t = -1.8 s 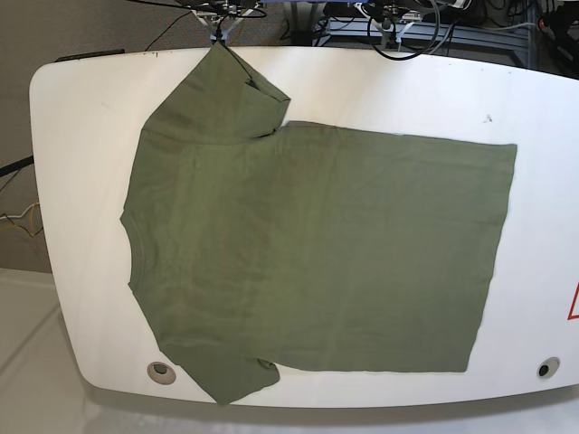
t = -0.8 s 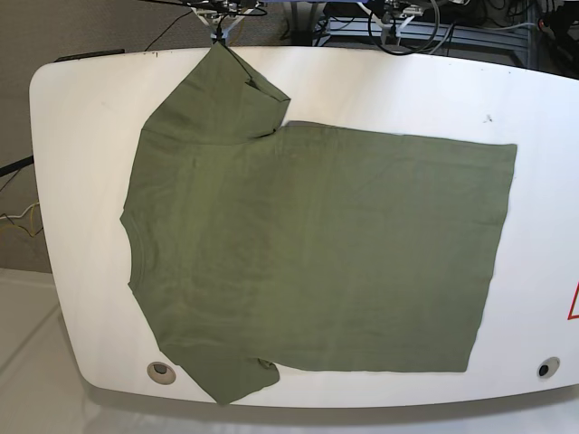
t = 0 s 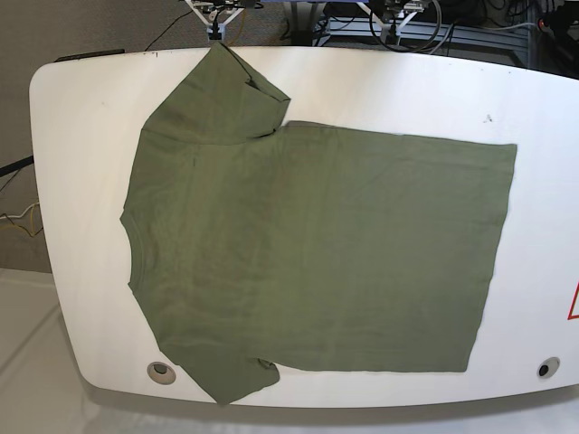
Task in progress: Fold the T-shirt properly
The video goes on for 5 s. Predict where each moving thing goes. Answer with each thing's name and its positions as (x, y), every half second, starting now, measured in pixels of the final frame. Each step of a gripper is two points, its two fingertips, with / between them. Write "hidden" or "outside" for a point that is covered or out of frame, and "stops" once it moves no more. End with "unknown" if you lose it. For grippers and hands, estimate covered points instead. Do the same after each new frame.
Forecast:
robot's left gripper: (377, 11)/(377, 11) outside outside outside (385, 0)/(385, 0) outside outside (413, 3)/(413, 3) (422, 11)/(422, 11) (426, 31)/(426, 31) (449, 58)/(444, 56)
robot's right gripper: (223, 4)/(223, 4) outside outside outside outside outside outside outside (194, 2)/(193, 3) (197, 33)/(196, 33) (206, 62)/(205, 63)

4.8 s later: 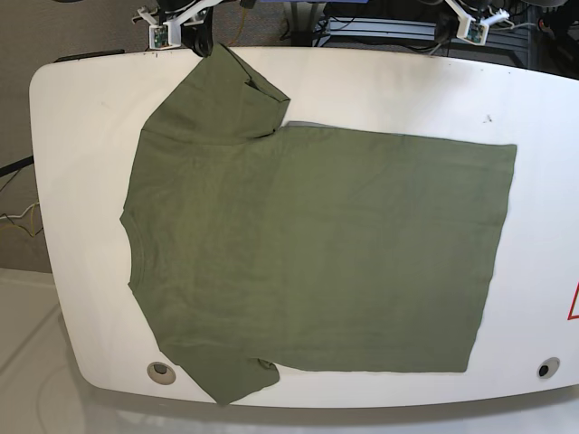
robot's left gripper: (438, 41)/(438, 41) (460, 80)/(443, 74) (465, 111)/(448, 106) (480, 114)/(457, 109) (491, 123)/(469, 120) (498, 127)/(476, 124) (512, 128)/(488, 125) (507, 129)/(483, 125) (509, 128)/(485, 124) (509, 131)/(486, 128) (576, 167)/(555, 173)
robot's right gripper: (206, 53)/(205, 53) (208, 78)/(207, 78) (187, 135)/(180, 135) (208, 122)/(183, 120) (190, 135)/(170, 131) (193, 118)/(173, 114) (198, 117)/(170, 112) (212, 121)/(190, 115) (212, 117)/(195, 111) (205, 110)/(204, 110) (204, 111)/(203, 111)

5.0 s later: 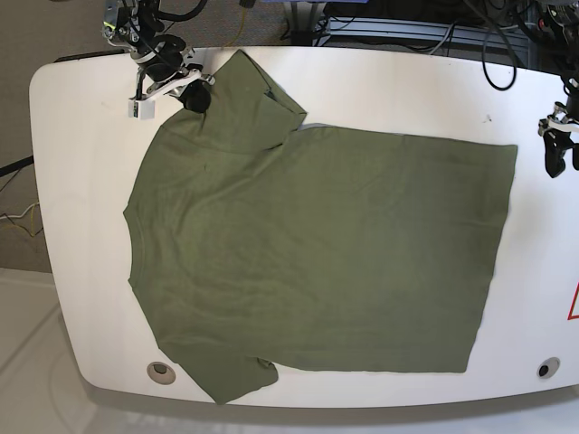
robot's left gripper: (576, 167)/(555, 173) outside (564, 152)/(546, 161) (567, 154)/(551, 168) (533, 169)/(514, 176) (532, 172)/(511, 180) (523, 174)/(510, 179) (505, 172)/(504, 172) (508, 172)/(501, 173) (511, 168)/(510, 169) (511, 172)/(510, 172)

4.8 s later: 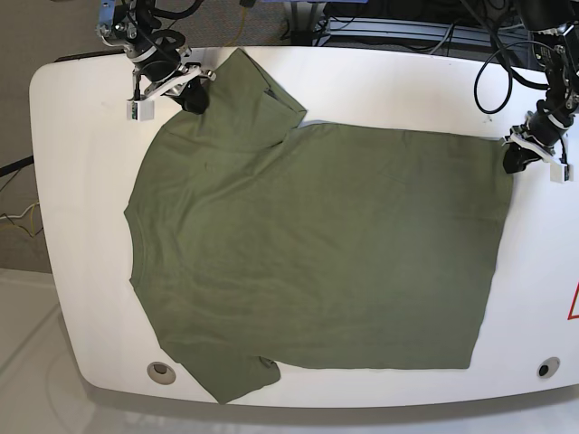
olive green T-shirt: (308, 239) (308, 235) (307, 228) (308, 214) (308, 204) (305, 209) (306, 235) (306, 248) (307, 253) stops
robot's left gripper: (512, 172)/(512, 172) (509, 168)/(508, 169) (507, 153)/(506, 153) (511, 132)/(510, 132) (508, 123)/(507, 123) (508, 153)/(507, 153) (513, 184)/(512, 184) (514, 197)/(514, 197) (515, 210)/(514, 210) (509, 217)/(508, 217) (506, 224)/(506, 224)
robot's right gripper: (203, 112)/(202, 112) (201, 113)/(201, 113) (187, 107)/(186, 107) (172, 81)/(171, 81) (172, 78)/(171, 77) (164, 129)/(163, 129) (156, 179)/(155, 179) (151, 209)/(150, 209) (151, 238)/(150, 237) (153, 255)/(152, 255) (155, 256)/(155, 256)

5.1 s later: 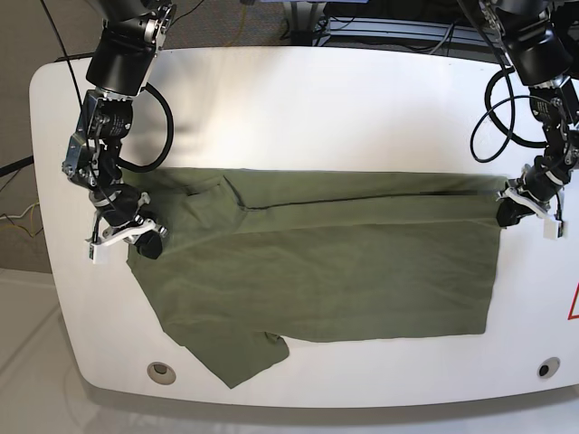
robot's left gripper: (506, 225)/(505, 225) (523, 227)/(509, 229) (530, 216)/(509, 218) (537, 189)/(515, 190) (536, 179)/(512, 178) (529, 176)/(507, 176) (529, 174)/(507, 175) (529, 175)/(507, 176) (527, 175)/(505, 177) (519, 184)/(499, 190) (518, 185)/(499, 191)
robot's right gripper: (155, 257)/(155, 257) (166, 262)/(144, 255) (155, 253)/(128, 248) (125, 210)/(100, 203) (119, 192)/(95, 184) (126, 183)/(104, 174) (135, 194)/(117, 183) (138, 200)/(120, 189) (133, 192)/(132, 191) stops

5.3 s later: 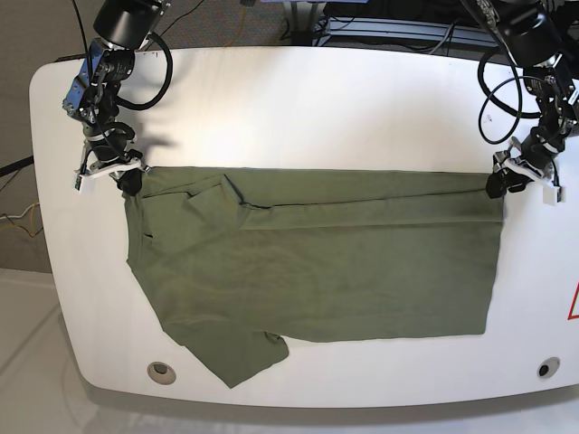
olive green T-shirt: (307, 256) (308, 255) (307, 241) (307, 221) (312, 183) (313, 169) (314, 163) stops
robot's left gripper: (512, 189)/(495, 194) (502, 188)/(501, 189) (503, 175)/(501, 176) (504, 150)/(502, 150) (508, 112)/(506, 111) (511, 97)/(510, 97) (515, 91)/(513, 90) (530, 93)/(501, 91) (544, 97)/(511, 94) (560, 144)/(533, 142) (564, 192)/(531, 191)
robot's right gripper: (134, 192)/(132, 191) (135, 192)/(134, 191) (135, 177)/(133, 176) (134, 149)/(133, 148) (138, 111)/(136, 110) (137, 96)/(135, 95) (137, 85)/(134, 85) (146, 88)/(124, 85) (134, 87)/(114, 84) (125, 151)/(104, 148) (115, 215)/(91, 214)

